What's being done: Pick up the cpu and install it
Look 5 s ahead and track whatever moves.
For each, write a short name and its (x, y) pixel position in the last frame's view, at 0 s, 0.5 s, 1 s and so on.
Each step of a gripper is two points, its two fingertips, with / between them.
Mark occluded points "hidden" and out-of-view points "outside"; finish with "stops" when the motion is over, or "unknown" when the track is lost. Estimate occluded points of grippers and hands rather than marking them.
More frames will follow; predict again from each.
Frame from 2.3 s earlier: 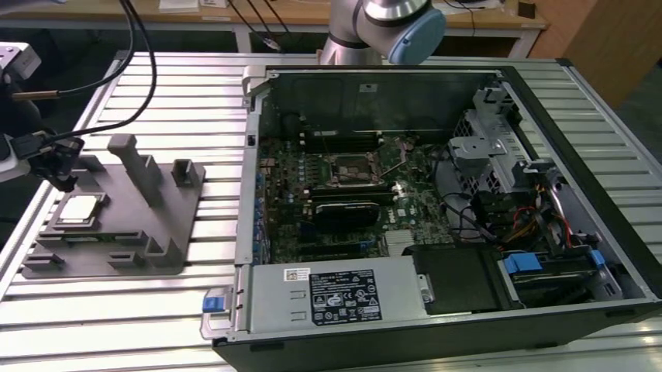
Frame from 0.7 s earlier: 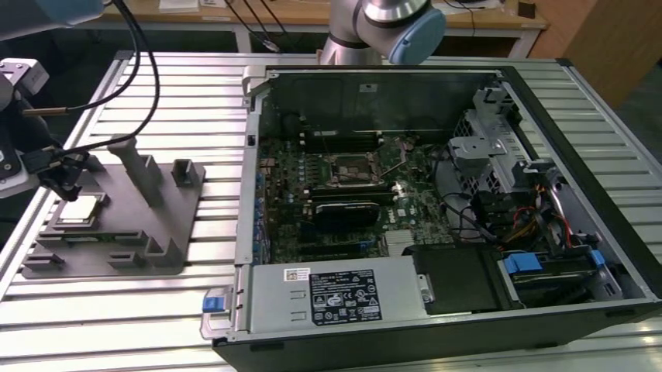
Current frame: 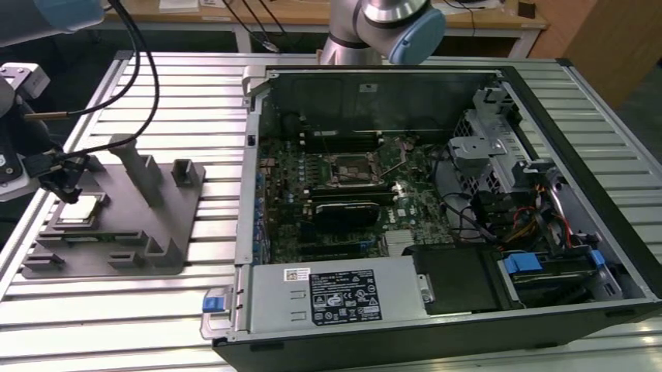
gripper: (74, 198)/(74, 198) (75, 199)/(74, 199) (76, 201)/(76, 201) (77, 203)/(76, 203) (76, 204)/(76, 204) (77, 205)/(76, 205) (77, 205)/(77, 205) (82, 205)/(71, 205) (88, 205)/(65, 204) (92, 204)/(60, 203) (93, 206)/(61, 205)

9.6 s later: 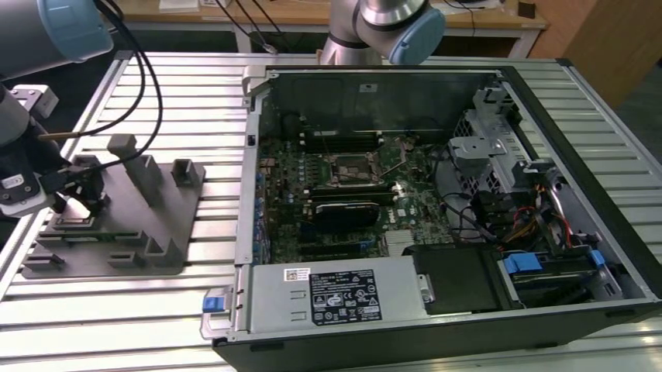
square silver CPU: (79, 209) (75, 206) (72, 203) (68, 200) (63, 196) (59, 192) (54, 187) (49, 183) (45, 179) (39, 174) (34, 168)
gripper: (96, 208)/(67, 208) (94, 206)/(64, 206) (91, 202)/(61, 202) (88, 199)/(58, 199) (85, 196)/(55, 196) (83, 193)/(52, 193) (79, 189)/(48, 189) (75, 185)/(43, 184) (68, 176)/(35, 176) (63, 171)/(30, 171) (59, 166)/(25, 166)

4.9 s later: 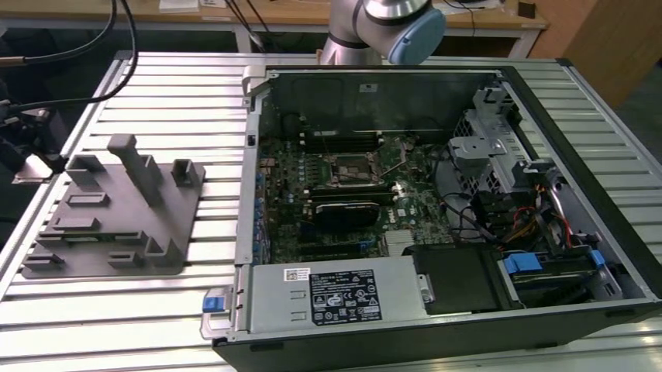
square silver CPU: (35, 169) (29, 164) (23, 159) (17, 152) (11, 144) (4, 137) (1, 129) hidden hidden hidden hidden
gripper: (60, 167)/(26, 167) (55, 162)/(21, 161) (51, 156)/(15, 156) (45, 149)/(9, 149) (39, 143)/(2, 142) (32, 135)/outside (26, 127)/outside (19, 119)/outside (13, 113)/outside stops

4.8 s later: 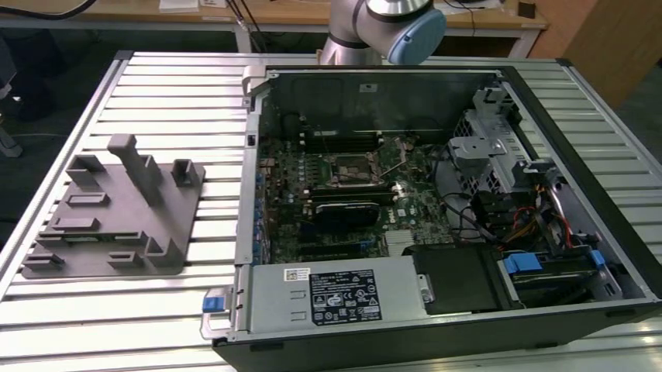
square silver CPU: hidden hidden (0, 113) (1, 113) (7, 113) (14, 113) (21, 113) (27, 113) (33, 113) (40, 113) (47, 113)
gripper: (12, 112)/outside (17, 112)/outside (23, 112)/outside (29, 112)/outside (37, 112)/outside (45, 112)/(4, 111) (52, 112)/(12, 111) (58, 112)/(17, 111) (63, 111)/(23, 111) (69, 111)/(29, 111) (77, 111)/(37, 111)

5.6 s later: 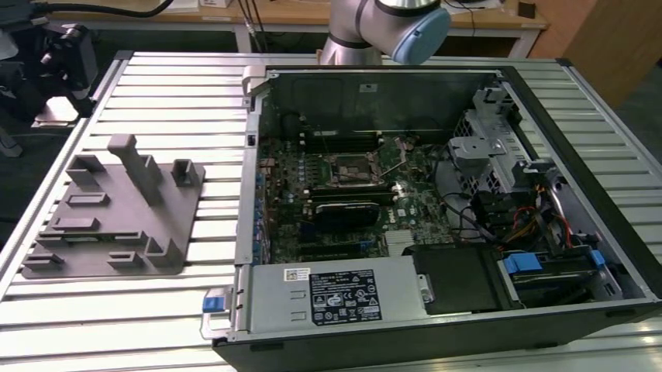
square silver CPU: (57, 113) (66, 113) (74, 113) (82, 113) (92, 112) (101, 112) (108, 112) (116, 112) (125, 112) (133, 112) (141, 112)
gripper: (86, 111)/(47, 111) (95, 111)/(55, 111) (102, 111)/(62, 110) (110, 111)/(70, 110) (118, 111)/(78, 110) (126, 111)/(86, 110) (134, 111)/(95, 110) (142, 111)/(103, 110) (151, 111)/(112, 110) (158, 111)/(119, 110) (166, 111)/(127, 110)

